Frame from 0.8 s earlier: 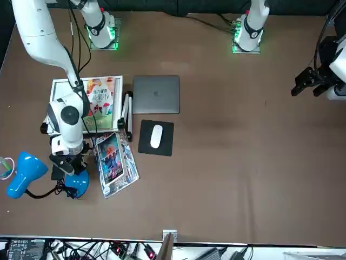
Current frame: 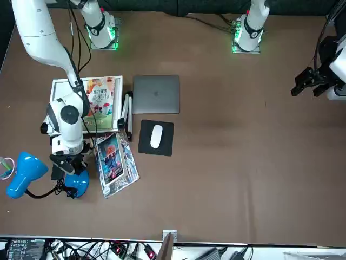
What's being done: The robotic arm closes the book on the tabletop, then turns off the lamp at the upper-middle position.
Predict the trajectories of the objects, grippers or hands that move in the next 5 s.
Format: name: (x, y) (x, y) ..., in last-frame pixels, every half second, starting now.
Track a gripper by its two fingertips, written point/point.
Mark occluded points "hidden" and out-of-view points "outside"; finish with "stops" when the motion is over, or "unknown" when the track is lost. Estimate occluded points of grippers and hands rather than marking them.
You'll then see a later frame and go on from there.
left gripper: (77, 174)/(79, 174) (77, 174)/(79, 174) (76, 172)/(83, 173) (76, 172)/(84, 173) (75, 168)/(86, 170) (75, 164)/(87, 166) (74, 158)/(88, 160) (71, 141)/(84, 139) (64, 119)/(74, 119) (56, 96)/(64, 99) (49, 91)/(56, 94)

